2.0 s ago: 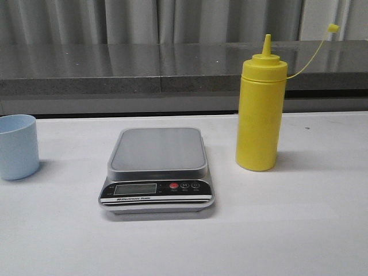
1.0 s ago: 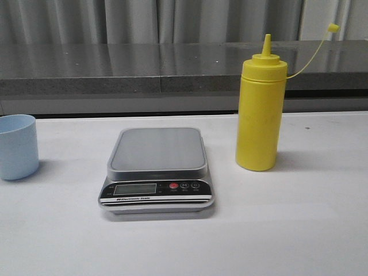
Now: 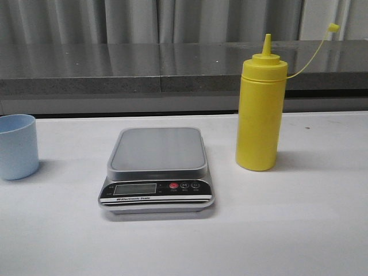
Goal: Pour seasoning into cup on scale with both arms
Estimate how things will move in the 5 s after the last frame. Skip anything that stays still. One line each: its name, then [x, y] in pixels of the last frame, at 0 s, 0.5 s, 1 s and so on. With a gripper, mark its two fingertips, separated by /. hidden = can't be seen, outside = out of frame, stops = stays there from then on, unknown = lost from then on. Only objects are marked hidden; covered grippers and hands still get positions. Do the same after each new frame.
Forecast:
light blue cup: [16, 147] [16, 147] [16, 147] [16, 147] [16, 147] [16, 147] [16, 147] [28, 97] [112, 67] [158, 89] [157, 112]
robot's left gripper: outside outside outside outside/[8, 161] outside/[1, 164] outside outside [9, 106]/[10, 106] [105, 51]/[106, 51] [158, 99]/[159, 99] [155, 116]/[160, 117]

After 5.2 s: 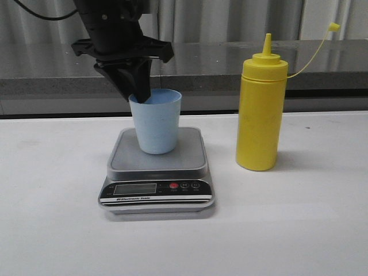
robot's left gripper: [149, 112]/[159, 113] [144, 84]/[156, 84] [109, 19]/[123, 18] outside outside outside stops
robot's right gripper: outside outside outside outside outside outside outside outside outside outside [342, 75]/outside

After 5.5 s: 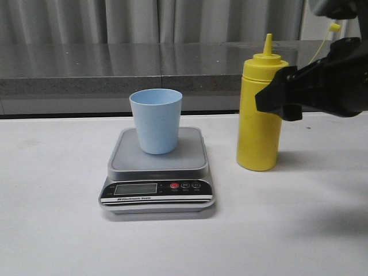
yellow squeeze bottle: [261, 110] [261, 110] [261, 110] [260, 109] [253, 98] [246, 85] [248, 71] [247, 57] [240, 37] [223, 36] [232, 29]
robot's right gripper: [277, 94]/[318, 86] [253, 112]/[291, 106] [239, 108]/[275, 103] [242, 109]/[271, 105] [241, 94]/[269, 86] [234, 96]/[250, 71] [242, 88]/[243, 56] [246, 74]/[236, 43] [237, 49]/[218, 19] [217, 49]/[191, 25] [229, 47]/[217, 12]

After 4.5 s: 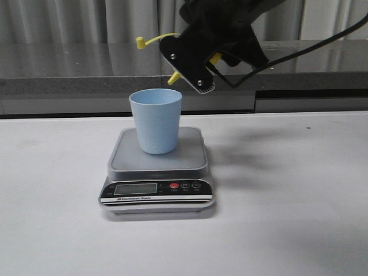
yellow squeeze bottle: [223, 36] [232, 29] [257, 25] [260, 57] [256, 96] [250, 108] [250, 111] stops
robot's right gripper: [217, 49]/[191, 25] [229, 47]/[217, 12] [243, 31]/[259, 2] [242, 45]/[272, 43] [238, 98]/[266, 95] [233, 105]/[267, 102] [243, 104]/[279, 101] [266, 107]/[306, 103] [325, 45]/[328, 45] outside outside

